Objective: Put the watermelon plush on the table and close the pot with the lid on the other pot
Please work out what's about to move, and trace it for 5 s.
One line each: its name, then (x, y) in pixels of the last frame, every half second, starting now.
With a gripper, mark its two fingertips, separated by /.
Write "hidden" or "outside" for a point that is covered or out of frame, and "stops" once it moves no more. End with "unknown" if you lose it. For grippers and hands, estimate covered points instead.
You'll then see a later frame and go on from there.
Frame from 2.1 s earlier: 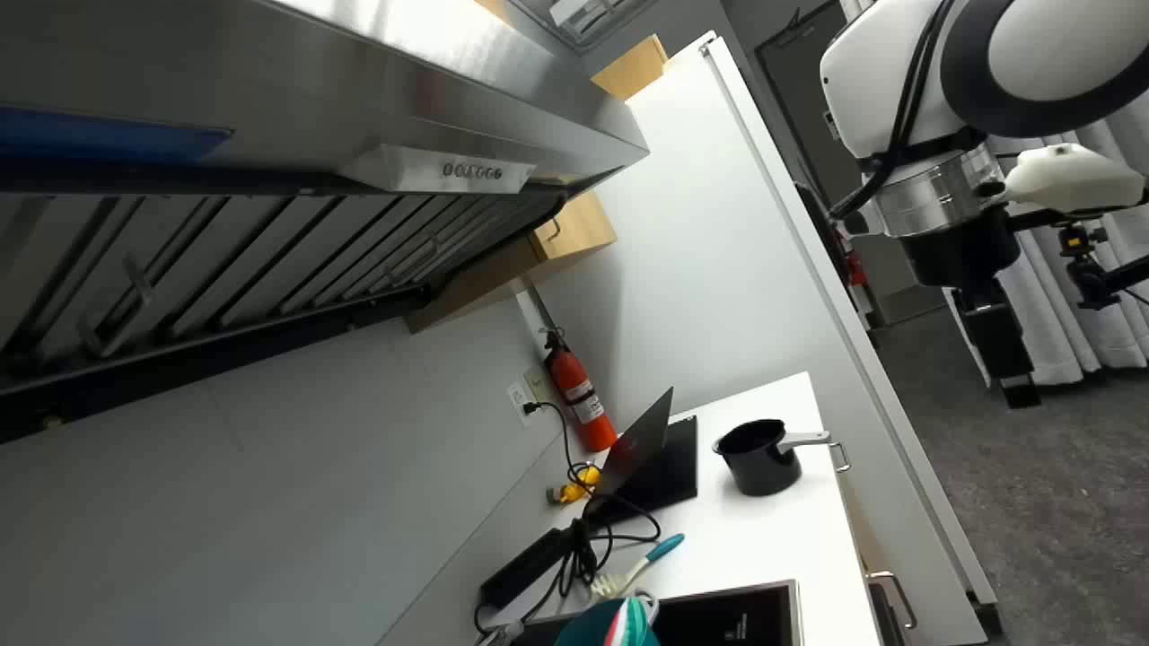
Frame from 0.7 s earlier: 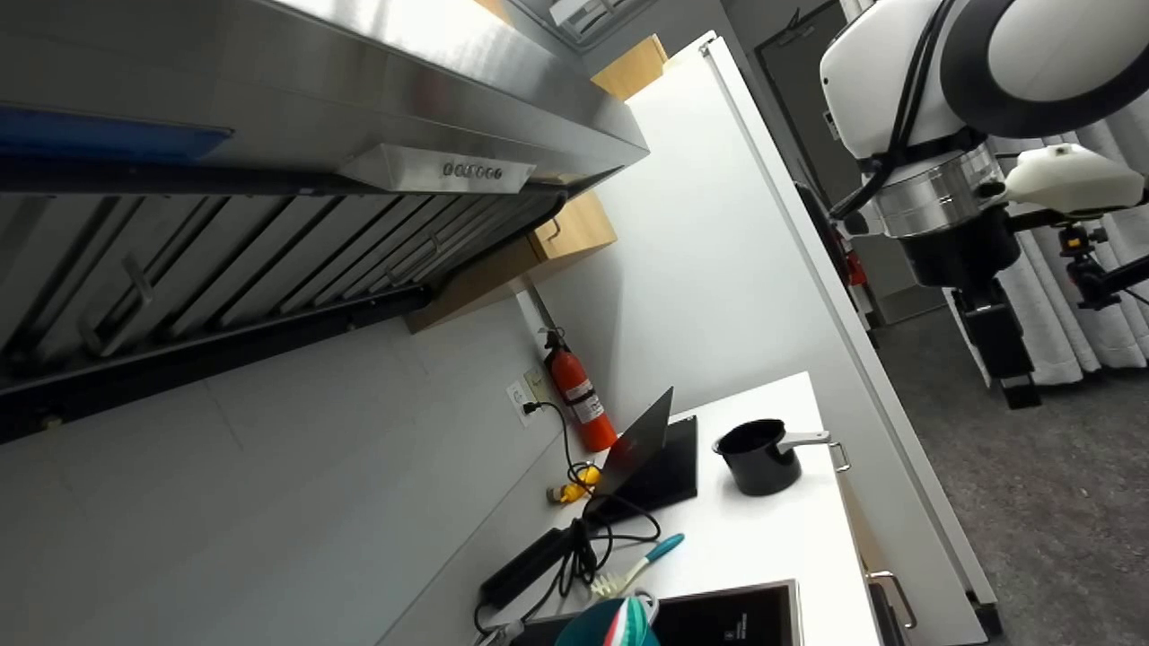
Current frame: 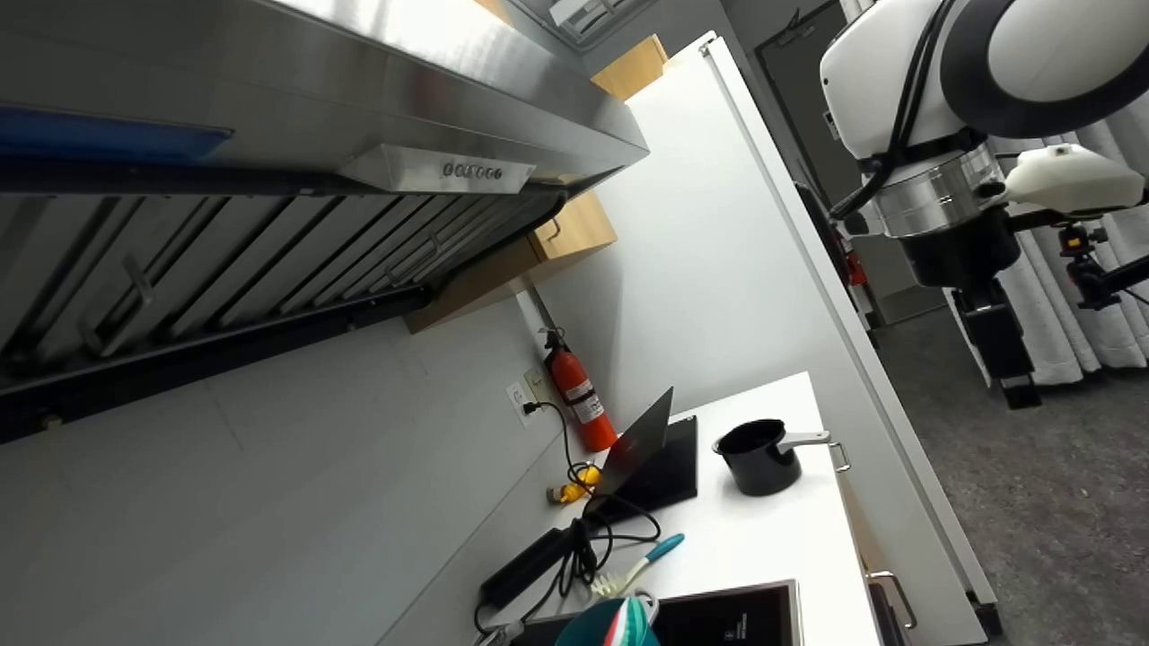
gripper: (1005, 355)/(1026, 403) (1005, 356)/(1027, 403) (917, 426)/(945, 496) (924, 423)/(951, 492) (925, 425)/(952, 494) (885, 452)/(904, 522) (771, 475)/(766, 540) (700, 528)/(687, 599) (642, 567)/(623, 642) (618, 590)/outside (621, 591)/outside

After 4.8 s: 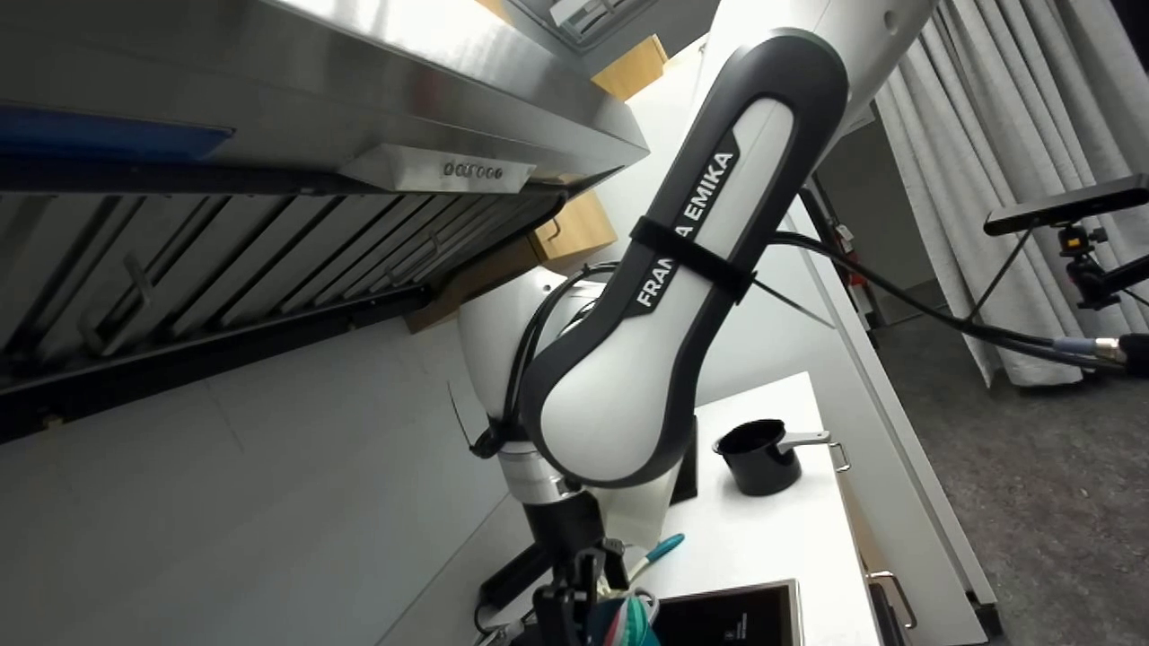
gripper: (620, 590)/outside (623, 591)/outside (626, 590)/outside (631, 587)/outside (632, 588)/outside (633, 588)/outside (643, 585)/outside (630, 596)/outside (624, 596)/outside (632, 599)/outside (639, 607)/(614, 643)

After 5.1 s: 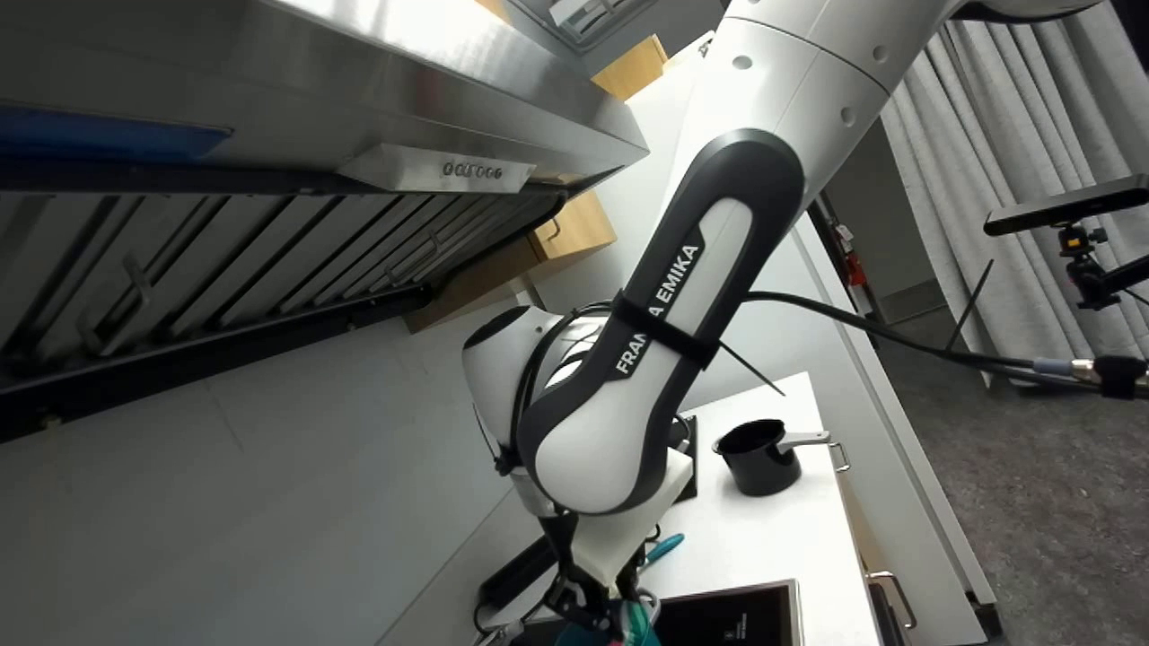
watermelon plush: (630, 628) (623, 632) (606, 592) (604, 524) (643, 523) (715, 592) (732, 608) (717, 615) stops
gripper: (636, 609)/(618, 634) (621, 631)/(618, 636) (595, 558)/(592, 563) (603, 488)/(599, 491) (630, 475)/(626, 478) (661, 493)/(633, 521) (663, 487)/(614, 538) (626, 526)/(576, 589) (589, 564)/(540, 644) (569, 612)/outside outside

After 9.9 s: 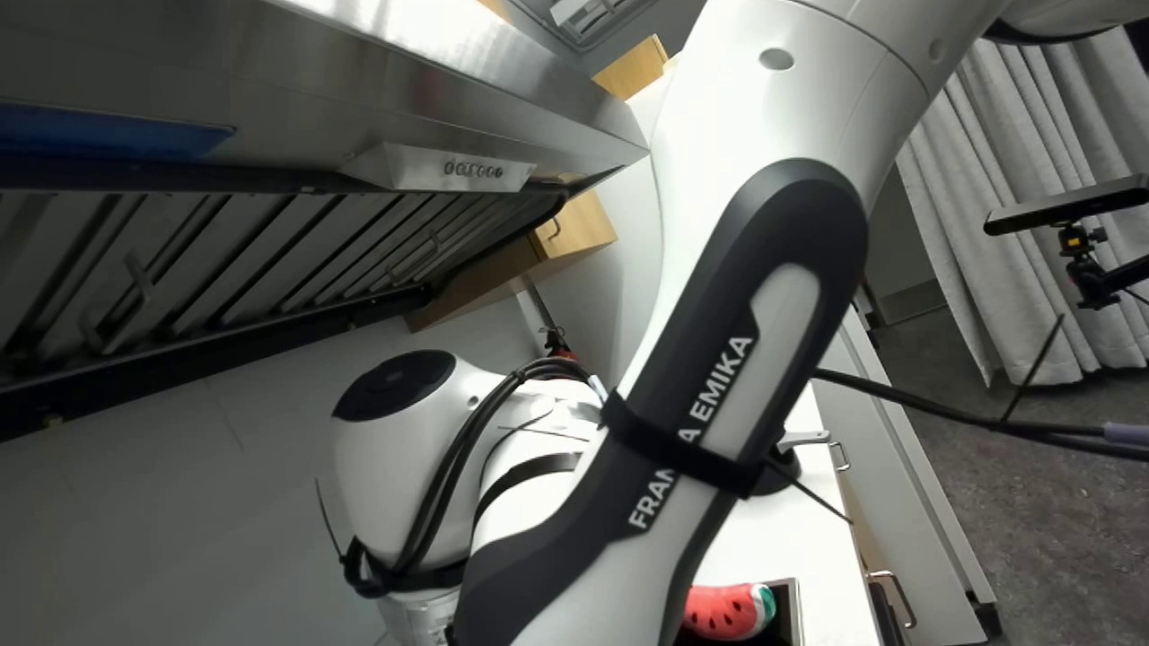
dark pot lid: hidden hidden (508, 613) (549, 606) (575, 625) (593, 635) (600, 639) hidden hidden hidden (601, 632)
gripper: outside outside (504, 578)/(499, 589) (553, 573)/(549, 584) (571, 594)/(569, 606) (579, 602)/(578, 615) (591, 607)/(590, 621) (594, 595)/outside (593, 580)/outside (603, 585)/outside (631, 585)/outside

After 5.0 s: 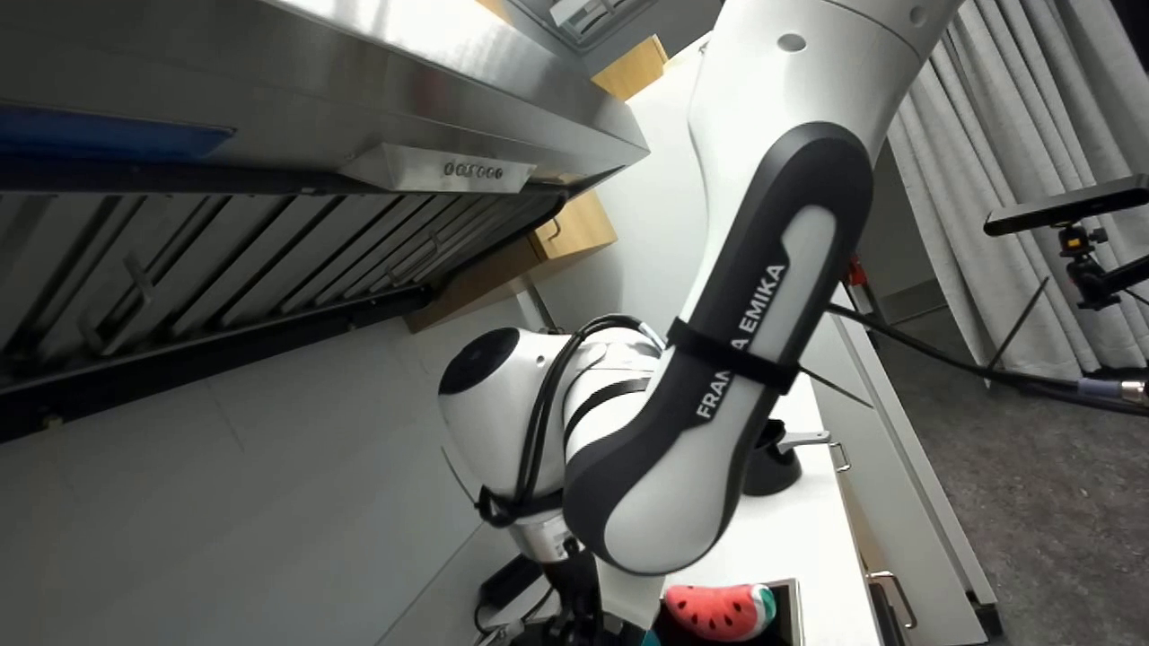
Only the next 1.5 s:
gripper: (631, 585)/outside (649, 570)/(606, 642) (647, 542)/(595, 604) (724, 527)/(678, 595)

